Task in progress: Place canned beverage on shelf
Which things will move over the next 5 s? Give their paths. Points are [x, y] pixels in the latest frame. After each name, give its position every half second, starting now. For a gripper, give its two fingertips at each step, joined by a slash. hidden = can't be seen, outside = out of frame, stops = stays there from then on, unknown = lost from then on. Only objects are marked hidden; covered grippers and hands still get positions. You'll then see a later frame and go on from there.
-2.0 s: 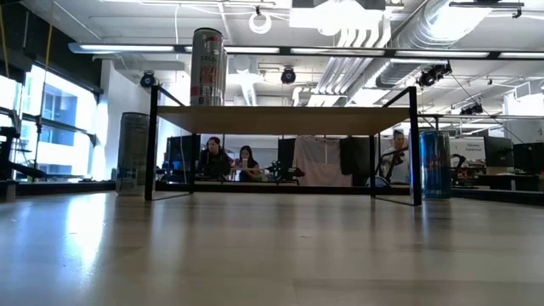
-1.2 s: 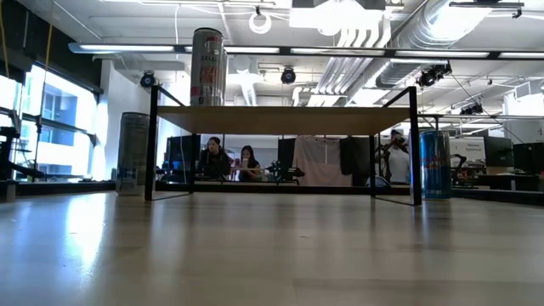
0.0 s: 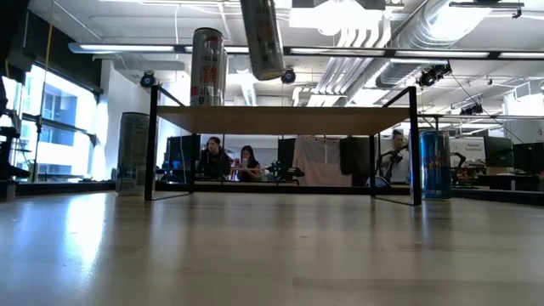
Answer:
silver can with orange print: [262, 34] [240, 64] [246, 64] stops
robot's left gripper: [252, 7]/outside [239, 40]/[248, 31] [244, 44]/[253, 34] [243, 45]/[254, 32] [240, 42]/[254, 23] [229, 8]/outside outside outside outside outside outside
robot's right gripper: outside outside outside outside outside outside outside outside outside/[303, 21] [270, 7]/[288, 35] [253, 57]/[255, 59]

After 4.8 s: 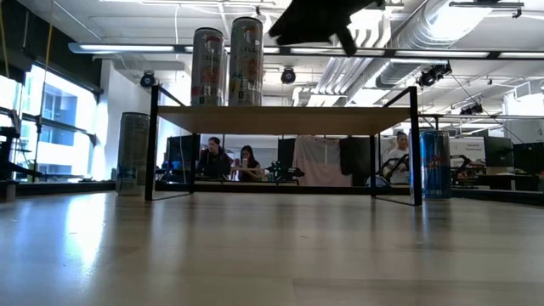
silver can with orange print: [246, 63] [245, 64] [245, 64] [243, 67] [245, 70] [246, 74] [248, 77] [248, 77] [248, 77] [244, 78] [241, 78]
robot's right gripper: [271, 35]/[275, 41] [252, 73]/[252, 73] [252, 81]/[252, 81] [249, 81]/[249, 81] [237, 75]/[237, 75] [243, 86]/[243, 86] [244, 78]/[244, 78] [249, 72]/[249, 72] [266, 93]/[266, 93] [261, 95]/[261, 95] [255, 85]/[255, 85]

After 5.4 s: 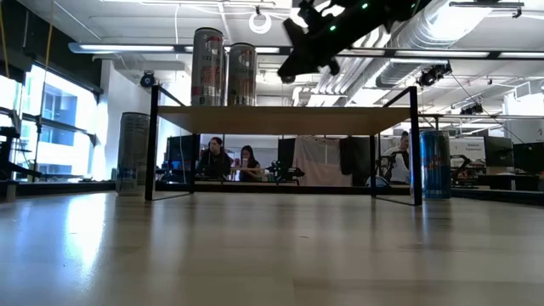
robot's left gripper: outside outside outside [124, 24]/[149, 5] [133, 66]/[158, 60] [140, 113]/[165, 108] [130, 132]/[156, 130] [128, 133]/[147, 132] [144, 92]/[157, 90] outside outside
robot's right gripper: [278, 74]/[278, 74] [294, 15]/[294, 15] [297, 14]/[297, 14] [298, 22]/[298, 22] [297, 22]/[297, 22] [297, 23]/[297, 23] [303, 34]/[303, 34] [303, 34]/[303, 34] [302, 33]/[302, 33] [301, 29]/[301, 29] outside

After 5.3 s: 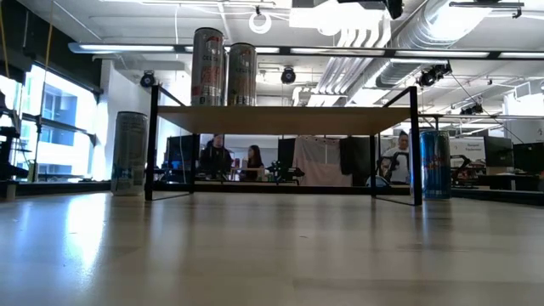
silver can with orange print: hidden [261, 15] [244, 45] [246, 57] [246, 57] [244, 57] [243, 58] [242, 66] stops
robot's left gripper: outside outside [237, 28]/[240, 20] [237, 37]/[242, 28] [237, 39]/[242, 28] [236, 39]/[242, 28] [237, 38]/[244, 24] [233, 54]/[240, 42] [236, 53]/[242, 41] [232, 52]/[240, 35] [233, 20]/outside
robot's right gripper: outside [328, 17]/[328, 17] [324, 23]/[324, 23] [324, 20]/[324, 20] [324, 20]/[324, 20] [324, 20]/[324, 20] [324, 20]/[324, 20] [324, 19]/[324, 19] [324, 18]/[324, 18] [322, 22]/[322, 22] [309, 4]/[309, 4]

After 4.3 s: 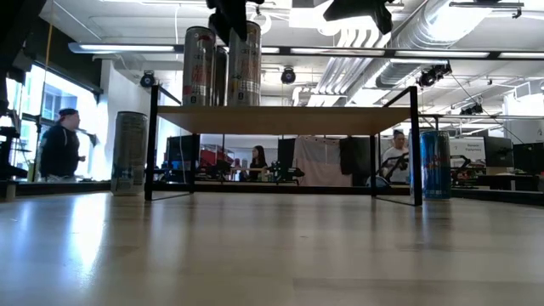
robot's left gripper: [235, 54]/[243, 40] [238, 33]/[248, 13] outside outside outside outside outside outside outside outside outside
robot's right gripper: [324, 19]/[324, 19] [312, 21]/[312, 21] [309, 7]/[309, 7] [309, 9]/[309, 9] [309, 10]/[309, 10] [310, 12]/[310, 12] [313, 18]/[313, 18] [314, 20]/[314, 20] [310, 12]/[310, 12] [308, 9]/[308, 9] [310, 12]/[310, 13]

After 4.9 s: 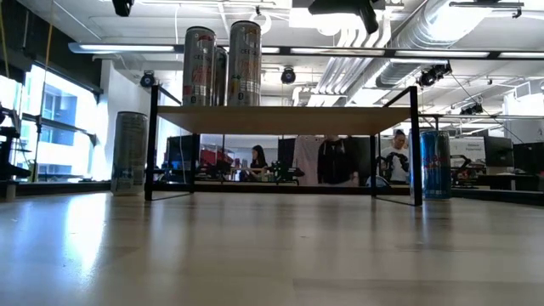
blue and silver can: [421, 163] [421, 163] [421, 163] [421, 163] [421, 163] [421, 163] [421, 163] [421, 163] [421, 163] [402, 124] [379, 75]
robot's right gripper: [310, 12]/[310, 12] outside/[319, 22] [352, 50]/[382, 61] [396, 91]/[430, 90] [402, 120]/[435, 114] [406, 123]/[440, 118] [403, 136]/[437, 134] [403, 144]/[435, 141] [413, 142]/[436, 139] [397, 90]/[417, 90] [375, 54]/[392, 58]

